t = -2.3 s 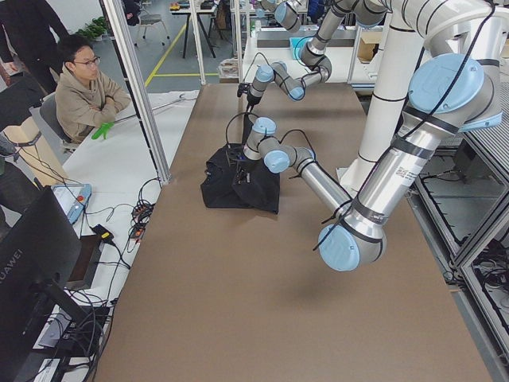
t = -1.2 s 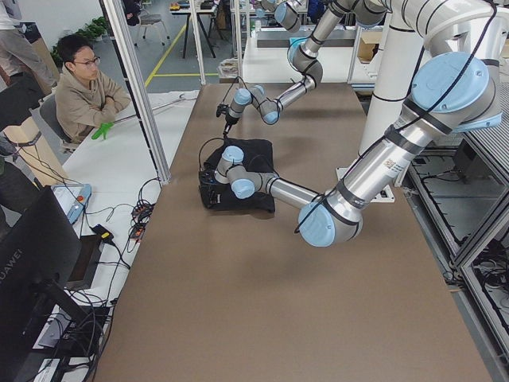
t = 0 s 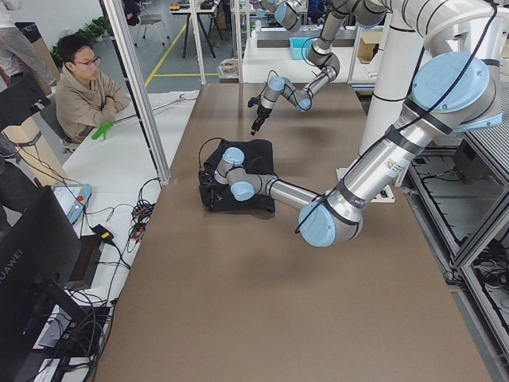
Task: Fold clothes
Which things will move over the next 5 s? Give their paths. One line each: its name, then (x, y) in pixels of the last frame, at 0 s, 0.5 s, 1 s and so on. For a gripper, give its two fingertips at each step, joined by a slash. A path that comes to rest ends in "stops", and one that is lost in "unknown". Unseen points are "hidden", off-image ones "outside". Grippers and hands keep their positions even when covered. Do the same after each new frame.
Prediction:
black T-shirt: (239, 176) (239, 176) (239, 176) (239, 176) (249, 174) (264, 172) (278, 170) stops
left gripper: (208, 208)/(216, 208) (208, 208)/(216, 208) (208, 208)/(217, 208) (208, 208)/(217, 208) (208, 208)/(217, 208) (208, 208)/(217, 208) (208, 208)/(217, 208) (209, 206)/(220, 206) (236, 210)/(246, 210) (258, 212)/(266, 214) (249, 210)/(255, 212)
right gripper: (251, 134)/(254, 135) (258, 138)/(261, 139) (266, 142)/(269, 143) (270, 143)/(272, 144) (285, 142)/(287, 143) (308, 142)/(310, 143) (330, 143)/(332, 143) (326, 146)/(329, 147) (301, 147)/(304, 148) (279, 148)/(282, 150) (275, 148)/(278, 150)

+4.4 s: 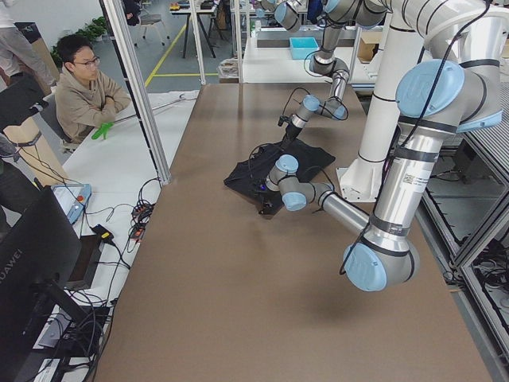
black T-shirt: (279, 171) (276, 171) (273, 172) (271, 172) (261, 173) (253, 175) stops
left gripper: (259, 213)/(268, 214) (250, 211)/(257, 212) (241, 209)/(246, 210) (232, 207)/(235, 208) (213, 191)/(216, 192) (198, 177)/(201, 178) (197, 179)/(202, 178) (197, 180)/(205, 178) stops
right gripper: (279, 148)/(282, 150) (276, 148)/(279, 150) (272, 149)/(275, 150) (269, 149)/(272, 150) (268, 149)/(271, 150) (268, 150)/(270, 151) (267, 152)/(270, 153) (272, 155)/(278, 158) (282, 158)/(288, 161) (291, 161)/(298, 163) (295, 162)/(301, 164)

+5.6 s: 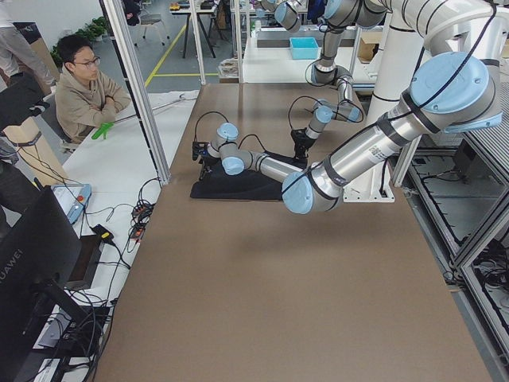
right gripper: (297, 162)/(300, 163) (296, 160)/(299, 161) (294, 152)/(296, 153) (295, 143)/(297, 143) (290, 145)/(294, 145) (285, 148)/(290, 149) (280, 151)/(286, 152) (275, 156)/(280, 157) (267, 152)/(272, 153) (261, 151)/(265, 152) (255, 152)/(260, 153)

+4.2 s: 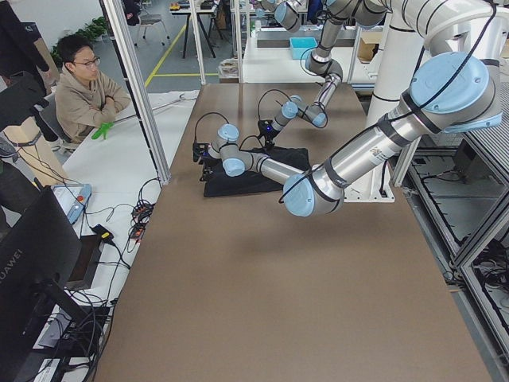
right gripper: (265, 150)/(269, 151) (259, 151)/(263, 152) (253, 152)/(258, 153) (244, 152)/(250, 152) (238, 152)/(243, 153) (240, 155)/(243, 156) (242, 151)/(245, 152) (244, 146)/(247, 147) (246, 142)/(249, 143) (251, 141)/(255, 141) (266, 142)/(270, 143)

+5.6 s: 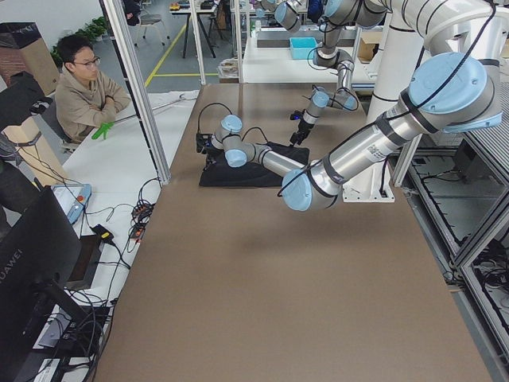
left gripper: (203, 169)/(210, 169) (204, 168)/(211, 167) (207, 167)/(215, 167) (236, 170)/(244, 169) (265, 173)/(274, 172) (294, 176)/(303, 175) (302, 181)/(311, 181) (310, 187)/(318, 187) (311, 189)/(320, 189) (309, 189)/(317, 189) (307, 189)/(314, 189)
right gripper: (289, 146)/(294, 148) (293, 150)/(298, 151) (297, 153)/(301, 154) (297, 150)/(301, 151) (298, 147)/(301, 147) (299, 143)/(301, 144) stops

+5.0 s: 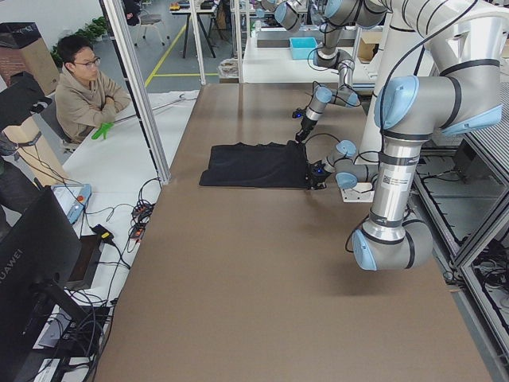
black T-shirt: (256, 166) (256, 166) (256, 166) (257, 165) (257, 164) (255, 163) (248, 163) (242, 163) (236, 164) (231, 165) (231, 165)
left gripper: (307, 189)/(314, 189) (307, 190)/(312, 190) (306, 190)/(309, 190) (307, 183)/(310, 183) (307, 176)/(310, 176) (297, 167)/(300, 168) (275, 158)/(277, 158) (253, 154)/(256, 154) (234, 163)/(236, 163) (215, 172)/(217, 172) (212, 174)/(216, 174)
right gripper: (296, 142)/(298, 143) (296, 142)/(298, 143) (296, 141)/(298, 142) (296, 139)/(299, 139) (296, 136)/(299, 137) (291, 131)/(293, 132) (278, 125)/(280, 126) (263, 123)/(265, 124) (242, 131)/(245, 132) (222, 139)/(224, 140) (218, 139)/(221, 140)

